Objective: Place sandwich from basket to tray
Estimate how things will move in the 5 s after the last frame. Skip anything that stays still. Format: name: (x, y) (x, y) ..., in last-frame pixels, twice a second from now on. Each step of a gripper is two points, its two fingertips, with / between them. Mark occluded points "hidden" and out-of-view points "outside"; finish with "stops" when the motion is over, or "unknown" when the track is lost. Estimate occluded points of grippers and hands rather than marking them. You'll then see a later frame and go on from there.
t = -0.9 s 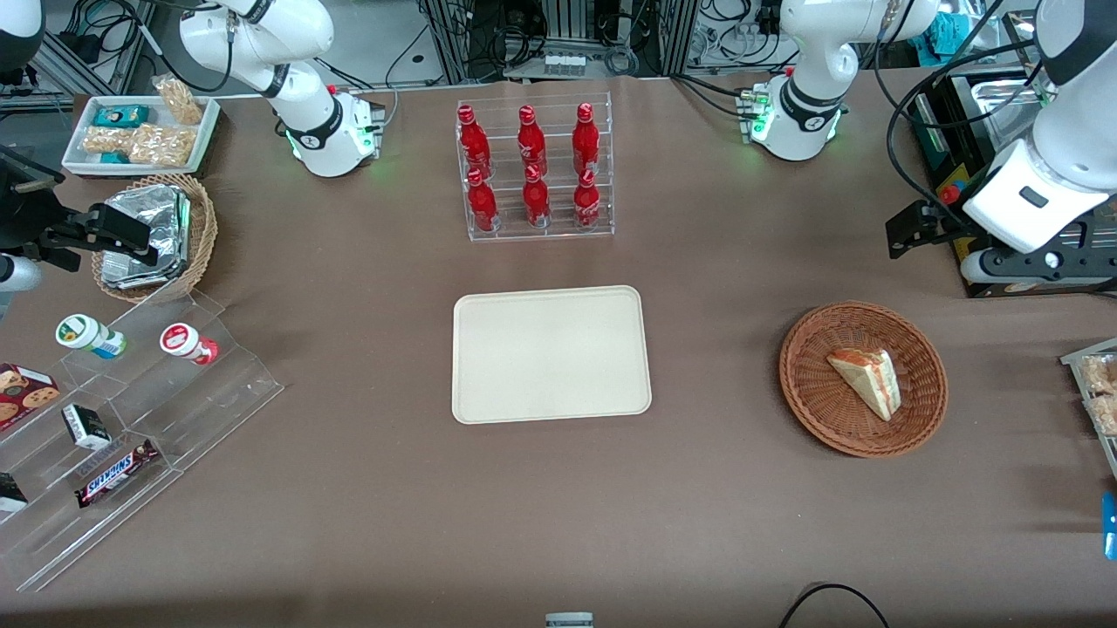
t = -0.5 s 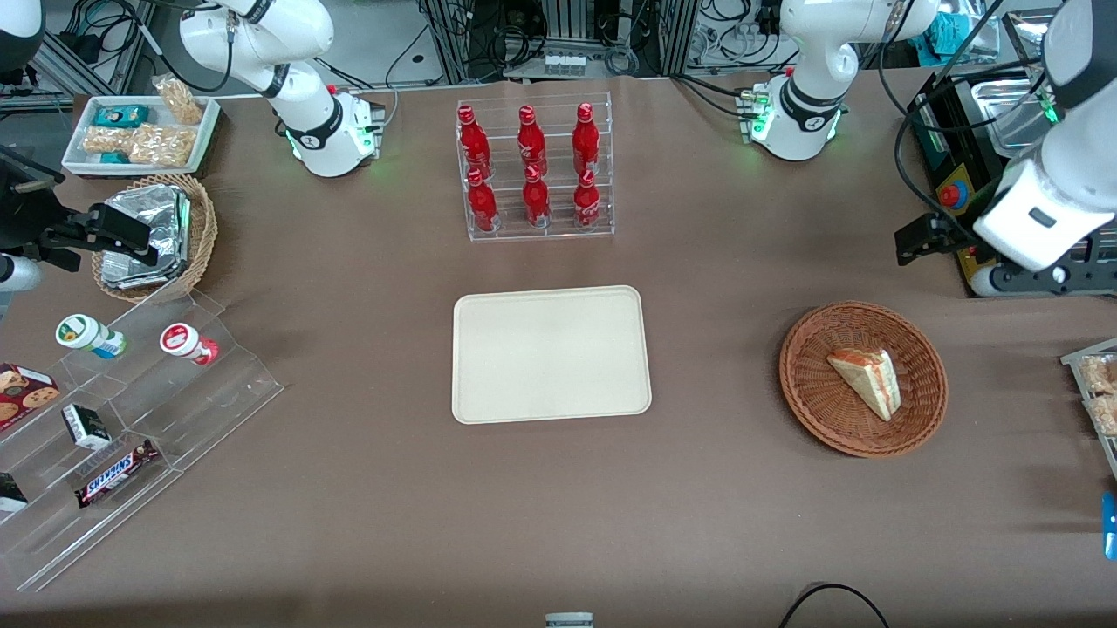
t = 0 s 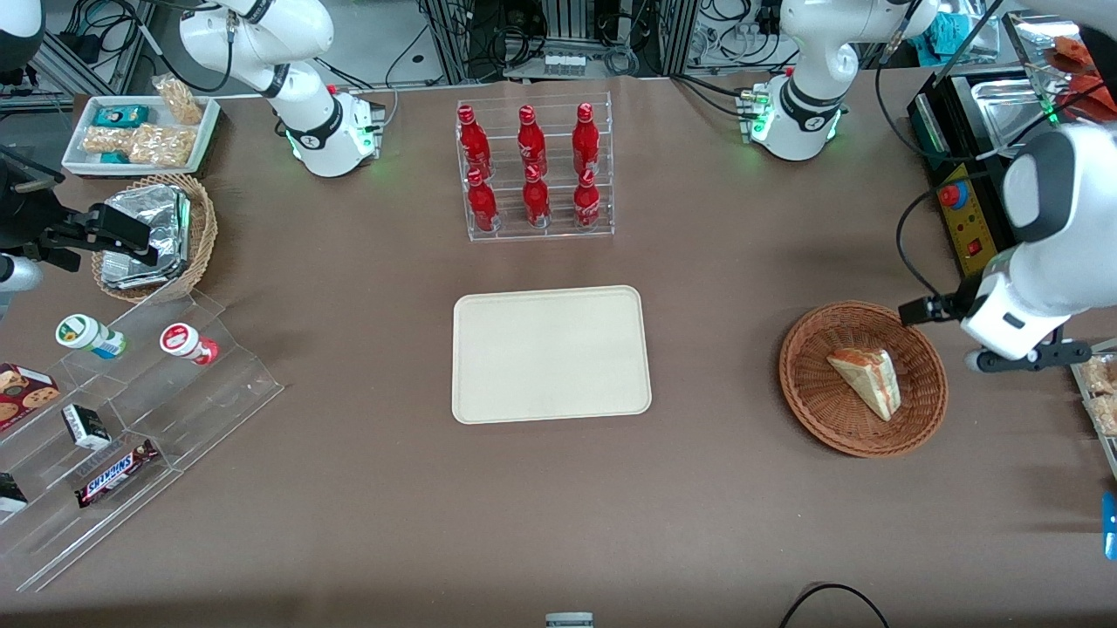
triangular sandwich: (867, 379) (867, 379) (867, 379) (867, 378) (862, 374) (814, 364) (680, 356) (579, 346) (559, 352) stops
gripper: (907, 321)/(967, 313) (896, 352)/(944, 333) (885, 377)/(916, 343) (872, 378)/(899, 343) (867, 369)/(876, 357) (829, 349)/(837, 347) (682, 328)/(689, 328) (570, 320)/(577, 319) (555, 333)/(562, 332) (540, 339)/(563, 334) (568, 335)/(619, 319)

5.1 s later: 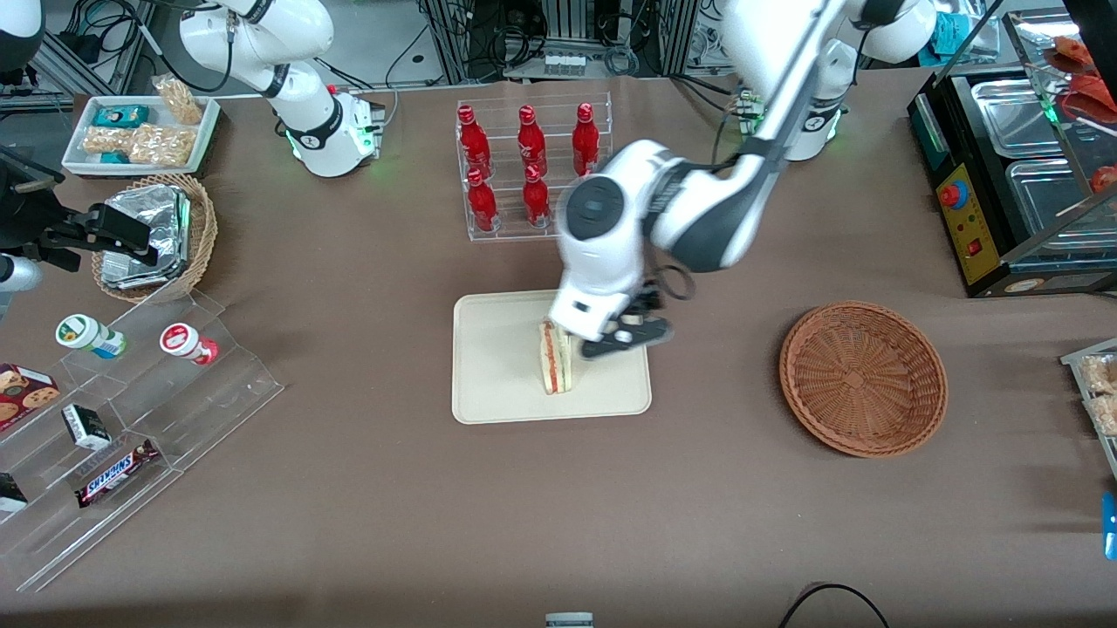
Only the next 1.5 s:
gripper: (589, 334)/(640, 319) (746, 319)/(805, 314) (861, 282)/(926, 285) (960, 254)/(1034, 256)

